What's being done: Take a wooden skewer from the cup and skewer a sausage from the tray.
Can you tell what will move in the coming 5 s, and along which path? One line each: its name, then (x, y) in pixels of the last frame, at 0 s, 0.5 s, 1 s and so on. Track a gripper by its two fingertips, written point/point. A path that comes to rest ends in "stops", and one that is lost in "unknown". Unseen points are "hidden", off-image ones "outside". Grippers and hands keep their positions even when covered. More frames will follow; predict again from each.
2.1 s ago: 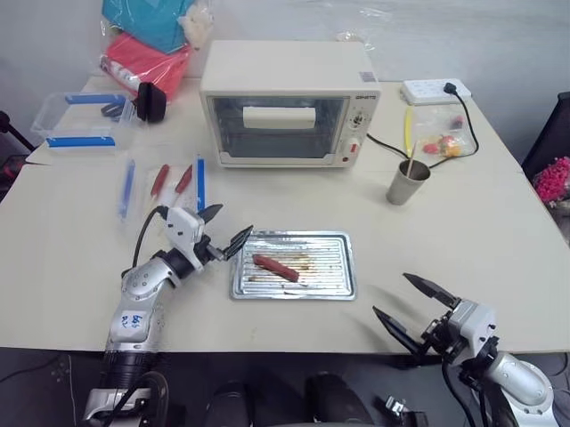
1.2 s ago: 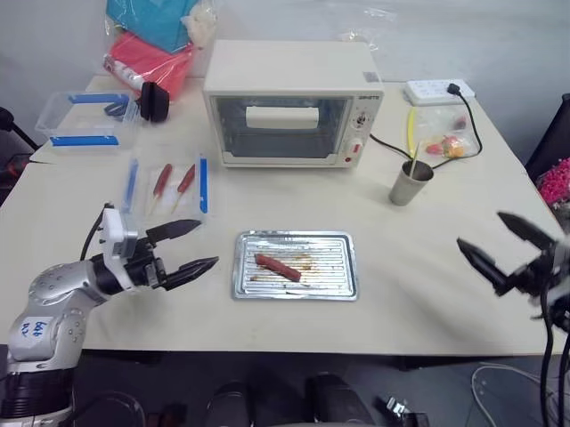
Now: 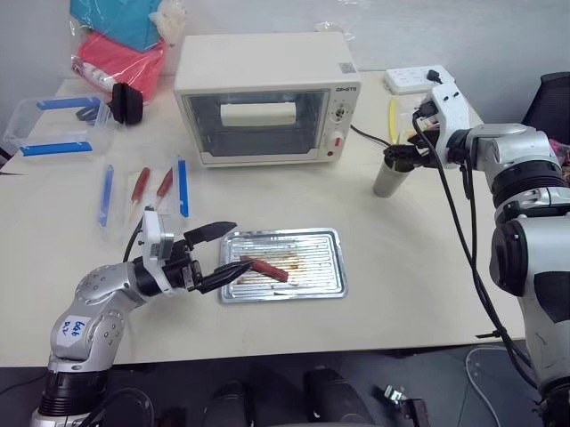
wooden skewer: (393, 165) (393, 165) (402, 159) (421, 130) (374, 127) (321, 150) (307, 156) (309, 160) (299, 168) (238, 192) (178, 225)
metal cup: (393, 175) (393, 176) (399, 177) (405, 181) (385, 190) (376, 196) stops
left gripper: (238, 224)/(254, 262) (236, 224)/(253, 260) (237, 222)/(254, 258) (238, 215)/(256, 251) (251, 195)/(273, 229) (275, 161)/(306, 191) (294, 141)/(325, 162) (315, 155)/(323, 160) (305, 162)/(313, 167) (246, 186)/(253, 190) (189, 217)/(195, 222)
right gripper: (407, 140)/(384, 153) (398, 139)/(391, 144) (405, 130)/(401, 134) (428, 95)/(426, 99) (394, 84)/(392, 88) (351, 107)/(348, 110) (341, 120)/(338, 123) (343, 127)/(339, 130) (352, 147)/(347, 154) (383, 227)/(373, 252) (369, 266)/(359, 305)

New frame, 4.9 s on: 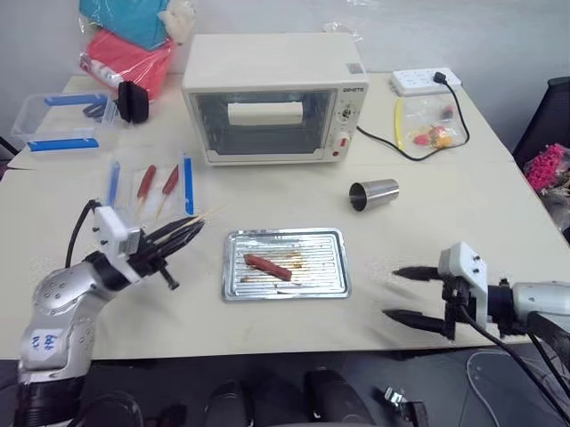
wooden skewer: (185, 225) (147, 224) (151, 223) (158, 215) (168, 235) (228, 273) (230, 275) (231, 277) (232, 278) (232, 278) (240, 278)
red sausage: (268, 267) (272, 267) (269, 267) (269, 266) (285, 262) (302, 263) (300, 264) (298, 265) (297, 266) (305, 267) (300, 268)
left gripper: (199, 216)/(204, 222) (151, 222)/(159, 224) (155, 221)/(162, 222) (162, 213)/(168, 216) (185, 221)/(191, 225) (231, 270)/(235, 278) (233, 272)/(238, 280) (234, 273)/(239, 281) (235, 274)/(240, 282) (232, 275)/(238, 283) (242, 275)/(247, 283)
right gripper: (392, 272)/(382, 311) (278, 240)/(267, 279) (257, 252)/(246, 280) (252, 258)/(250, 272) (270, 255)/(266, 269) (287, 258)/(285, 270) (285, 259)/(283, 270) (283, 259)/(281, 272) (283, 261)/(281, 273) (291, 262)/(289, 274) (284, 263)/(283, 275)

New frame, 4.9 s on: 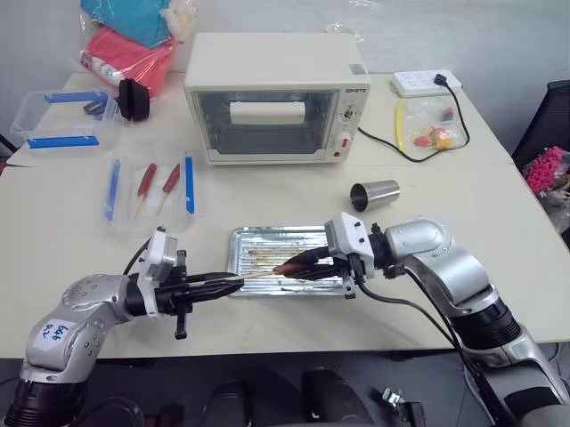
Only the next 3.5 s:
wooden skewer: (238, 278) (251, 276) (244, 273) (236, 270) (211, 255) (162, 191) (148, 180) (151, 190)
red sausage: (300, 268) (298, 268) (290, 263) (282, 258) (257, 234) (180, 168) (156, 158) (168, 171)
left gripper: (240, 275)/(245, 283) (250, 273)/(255, 282) (244, 270)/(249, 278) (238, 267)/(243, 274) (216, 253)/(223, 258) (162, 195)/(170, 196) (147, 160)/(167, 162) (165, 157)/(189, 157)
right gripper: (285, 262)/(283, 275) (282, 263)/(281, 276) (297, 252)/(298, 278) (312, 240)/(315, 281) (335, 209)/(334, 262) (382, 166)/(359, 217) (398, 157)/(366, 206) (392, 167)/(362, 216)

